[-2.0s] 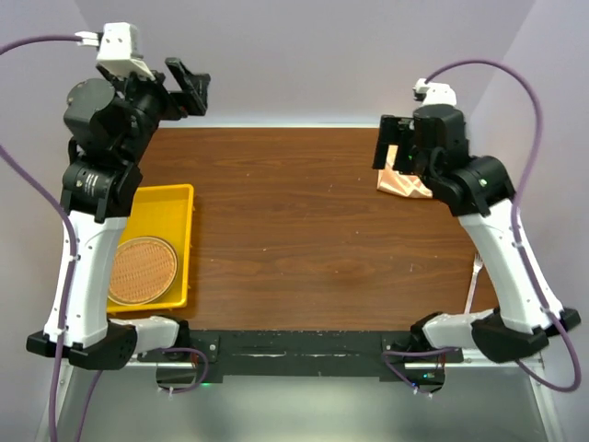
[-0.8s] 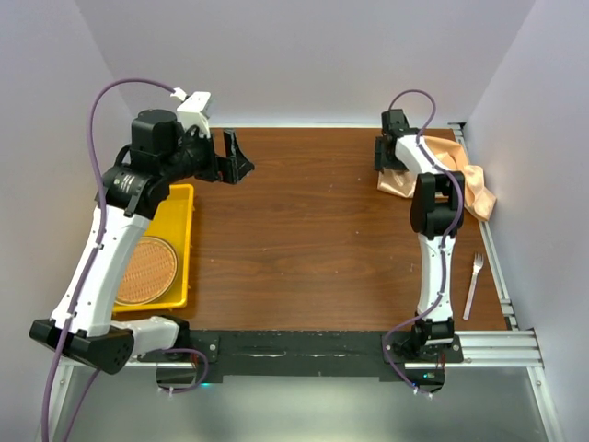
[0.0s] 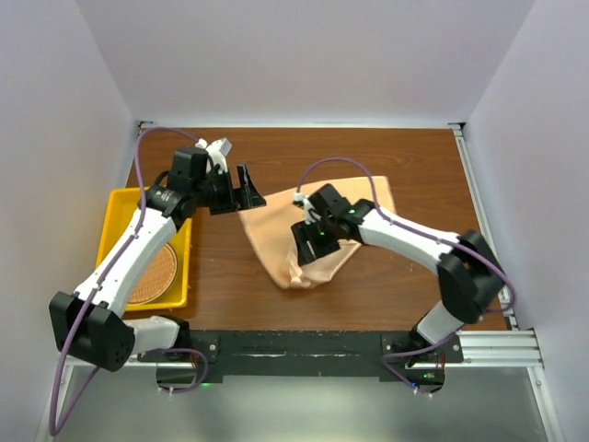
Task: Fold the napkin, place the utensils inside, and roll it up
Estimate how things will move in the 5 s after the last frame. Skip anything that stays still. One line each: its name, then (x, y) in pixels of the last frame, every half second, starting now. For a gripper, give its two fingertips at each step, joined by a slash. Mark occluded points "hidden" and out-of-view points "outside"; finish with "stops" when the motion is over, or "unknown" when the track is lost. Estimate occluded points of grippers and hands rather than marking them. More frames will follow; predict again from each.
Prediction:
peach satin napkin: (313, 226) (287, 256) (287, 256) (293, 237) (296, 228) (296, 228) (296, 228) (297, 228) (303, 228) (318, 228) (322, 228)
robot's left gripper: (241, 206)/(264, 202) (236, 226)/(262, 227) (239, 235)/(263, 236) (236, 237)/(262, 238) (230, 237)/(252, 237) (245, 251)/(256, 249) (247, 250)/(258, 249) (247, 251)/(258, 250) (246, 255)/(256, 254) (248, 247)/(259, 245) (248, 249)/(259, 248)
robot's right gripper: (300, 262)/(315, 255) (339, 222)/(364, 224) (359, 224)/(373, 228) (347, 180)/(349, 180) (332, 186)/(357, 186) (341, 219)/(349, 219) (341, 224)/(344, 224) (343, 221)/(343, 221) (396, 186)/(396, 186) (382, 166)/(400, 166) (360, 201)/(375, 202)

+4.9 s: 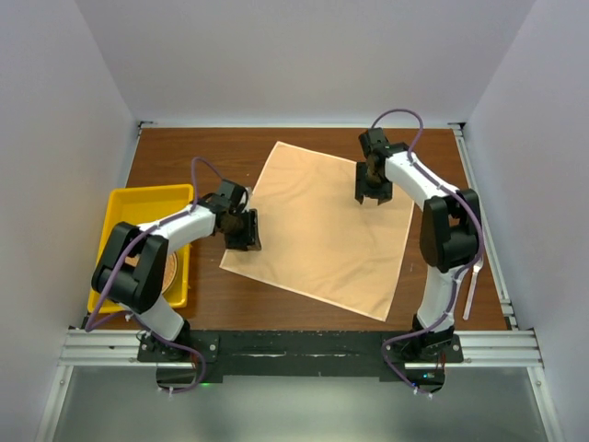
peach satin napkin: (322, 228) (322, 228) (322, 228) (322, 228) (322, 228) (321, 229) (335, 226) (355, 213) (361, 211) (364, 210) (365, 209)
robot's left gripper: (248, 248)/(259, 247) (231, 237)/(254, 234) (174, 215)/(200, 203) (146, 228)/(173, 213) (145, 231)/(173, 217) (146, 230)/(174, 216) (185, 209)/(215, 201) (203, 182)/(235, 181) (207, 181)/(239, 181) stops
robot's right gripper: (363, 201)/(379, 202) (338, 202)/(362, 198) (245, 243)/(253, 237) (217, 270)/(228, 259) (218, 270)/(227, 261) (222, 266)/(223, 265) (291, 203)/(292, 202) (380, 181)/(381, 181) (397, 179)/(398, 179) (411, 180)/(412, 180) (410, 179)/(411, 180)

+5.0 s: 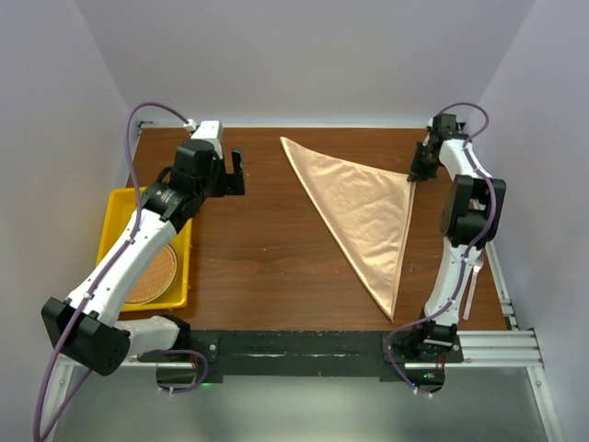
robot's left gripper: (210, 178)/(242, 179) (212, 179)/(244, 180) (231, 180)/(257, 179) (302, 162)/(302, 162) (302, 159)/(302, 159) (296, 160)/(296, 160) (294, 158)/(294, 158) (294, 158)/(294, 158) (278, 139)/(288, 136) (274, 151)/(283, 145) (282, 149)/(282, 149)
robot's right gripper: (410, 180)/(411, 180) (410, 177)/(411, 178) (411, 165)/(427, 172) (338, 205)/(344, 206) (335, 213)/(338, 213) (347, 254)/(349, 255) (368, 279)/(372, 280) (383, 294)/(388, 296) (374, 251)/(382, 253) (373, 241)/(381, 243) (373, 232)/(382, 234)

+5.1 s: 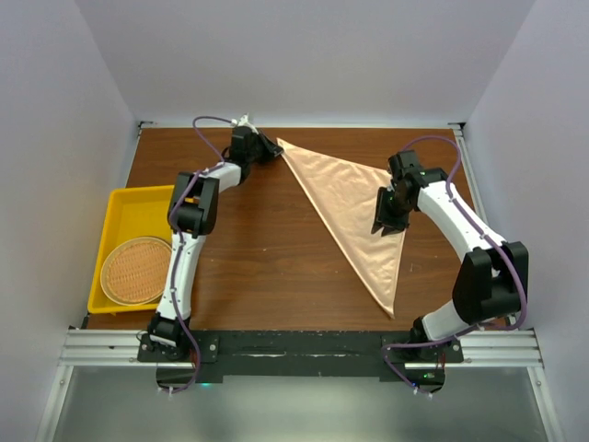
peach satin napkin: (364, 209) (335, 205) stops
fork with pale pink handle: hidden hidden hidden hidden hidden hidden hidden (456, 270) (447, 237) (359, 220) (321, 230)
robot's left gripper: (281, 149)/(281, 149) (242, 163)/(244, 162) (243, 165)/(263, 158) (257, 224)/(275, 227) (248, 231)/(266, 235) (250, 225)/(269, 229) (247, 226)/(267, 231) (242, 225)/(263, 230) (248, 221)/(270, 224) (286, 213)/(296, 215) (299, 201)/(307, 206)
robot's right gripper: (373, 231)/(382, 234) (397, 227)/(412, 232) (438, 234)/(463, 250) (460, 258)/(480, 277) (460, 263)/(477, 278) (463, 262)/(483, 277) (464, 269)/(480, 277) (457, 267)/(458, 267) (448, 227)/(448, 227) (355, 195)/(355, 195) (315, 220)/(315, 220)

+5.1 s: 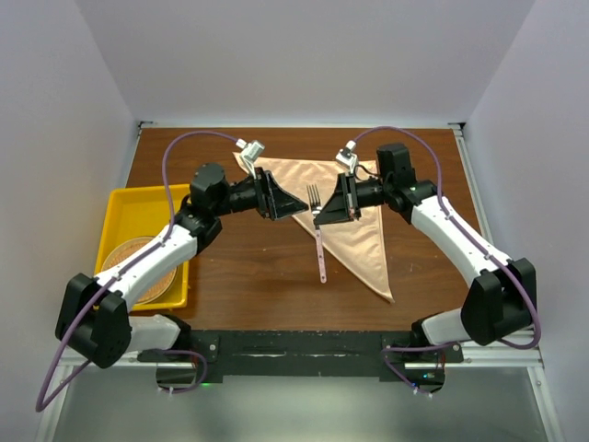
fork with pale pink handle: (318, 232) (316, 224) (311, 220) (309, 216) (305, 212) (302, 205) (303, 207) (303, 210) stops
robot's left gripper: (299, 201)/(307, 206) (304, 196)/(304, 196) (287, 184)/(287, 184) (285, 184)/(285, 184) (245, 177)/(263, 169) (231, 184)/(253, 181) (237, 183)/(259, 181) (238, 184)/(260, 182) (238, 184)/(260, 182) (238, 184)/(260, 182) (238, 178)/(259, 173)
robot's right gripper: (314, 222)/(314, 222) (306, 225)/(310, 226) (306, 217)/(315, 211) (304, 217)/(310, 212) (304, 214)/(305, 214) (300, 204)/(300, 204) (302, 206)/(303, 205) (302, 210)/(303, 210) (302, 213)/(303, 212) (302, 214)/(304, 212) (294, 205)/(305, 197)

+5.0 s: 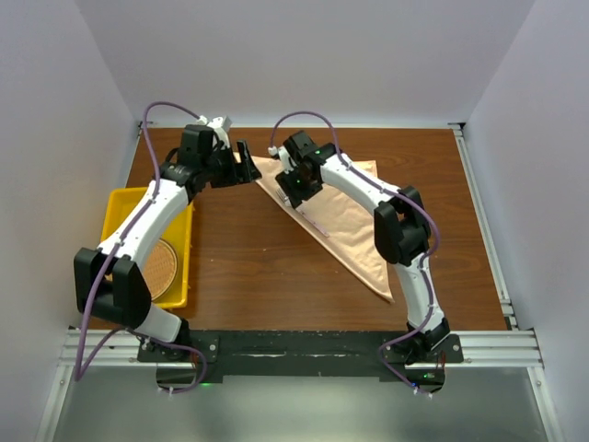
peach satin napkin: (335, 205) (335, 205) (335, 205) (335, 205) (337, 207) (341, 210) (342, 212) stops
robot's left gripper: (238, 179)/(260, 175) (237, 163)/(249, 158) (232, 161)/(241, 157) (241, 152)/(241, 152) (286, 156)/(286, 156) (305, 191)/(305, 191) (316, 202)/(316, 202) (316, 218)/(316, 218) (317, 222)/(317, 222) (318, 221)/(319, 221) (314, 217)/(324, 218)
robot's right gripper: (294, 207)/(305, 199) (340, 193)/(355, 188) (350, 193)/(367, 189) (350, 197)/(367, 192) (359, 211)/(378, 206) (362, 215)/(382, 209) (362, 219)/(382, 213) (362, 222)/(382, 217) (362, 223)/(383, 218) (359, 226)/(383, 222) (355, 227)/(382, 225)

